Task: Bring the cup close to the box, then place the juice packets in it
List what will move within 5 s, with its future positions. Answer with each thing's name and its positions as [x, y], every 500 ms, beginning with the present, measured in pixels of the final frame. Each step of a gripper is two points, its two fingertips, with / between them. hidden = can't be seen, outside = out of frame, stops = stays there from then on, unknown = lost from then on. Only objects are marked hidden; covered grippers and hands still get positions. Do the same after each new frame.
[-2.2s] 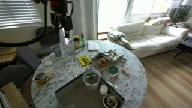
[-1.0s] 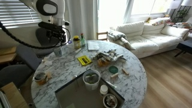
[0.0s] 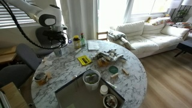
white cup with blue print: [57, 50] [57, 50] [57, 50] [59, 50] [62, 50] [64, 53] [64, 57] [65, 62] stops
gripper: [62, 46]/[53, 44] [64, 47]/[56, 45] [64, 49]/[58, 48] [63, 49]/[62, 49] [66, 47]/[65, 47] [71, 50]/[71, 50] [69, 57]/[69, 57] [71, 58]/[68, 57] [75, 53]/[68, 50] [76, 52]/[69, 48] [93, 62]/[87, 56]

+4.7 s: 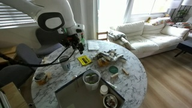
purple and white juice pouch: [92, 80] [92, 80] [92, 80] [92, 80] [92, 80] [92, 80] [92, 80] [92, 80] [91, 75] [80, 59] [66, 52]
gripper: [82, 54]/[75, 50] [93, 67]/[87, 60] [91, 75]/[86, 66] [93, 79]/[89, 70] [95, 80]/[92, 72] [94, 82]/[92, 73] [93, 81]/[91, 76] [93, 79]/[92, 76] [93, 71]/[92, 69] [82, 53]/[80, 52] [67, 46]/[65, 45]

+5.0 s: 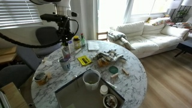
purple and white juice pouch: [66, 52] [59, 53] [61, 54] [64, 56] [64, 59] [65, 60] [65, 61] stops
gripper: [67, 46]/[65, 45] [60, 48]/[57, 48] [60, 48]/[58, 47] [65, 49]/[62, 48] [64, 52]/[62, 52] [64, 53]/[62, 53] [67, 55]/[64, 55] [67, 59]/[65, 59] [69, 59]/[64, 58] [76, 52]/[66, 51] [89, 56]/[80, 52]

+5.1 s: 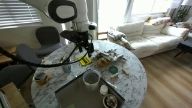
gripper: [90, 57]/[82, 53] [94, 68]/[90, 60] [95, 72]/[92, 64] [95, 76]/[94, 67] [94, 82]/[95, 72] [92, 84]/[94, 77] [91, 84]/[92, 78] [92, 83]/[93, 79] [92, 85]/[93, 80] [92, 83]/[92, 81] [95, 77]/[95, 77]

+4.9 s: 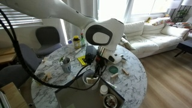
beige juice pouch with green cap: [92, 82] [87, 74] [74, 58] [63, 54] [60, 52] [58, 53] [62, 56] [64, 56] [67, 57] [65, 59] [65, 60]
gripper: [95, 78]/[95, 78] [90, 69]/[90, 69] [78, 50]/[77, 50] [65, 46]/[65, 46] [62, 45]/[62, 45] [61, 46]/[60, 46] [64, 49]/[64, 49] [65, 49]/[65, 49] [68, 49]/[68, 49] [67, 52]/[67, 52] [66, 53]/[66, 53]

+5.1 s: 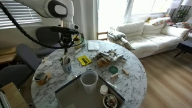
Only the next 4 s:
beige juice pouch with green cap: [65, 60] [68, 61] [68, 63] [66, 63] [65, 64] stops
gripper: [67, 53]/[66, 53] [69, 54]/[69, 54] [69, 57]/[69, 57] [68, 58]/[67, 58] [66, 59]/[66, 59] [66, 60]/[65, 60] [67, 56]/[63, 55] [65, 47]/[56, 44] [61, 41]/[50, 36]

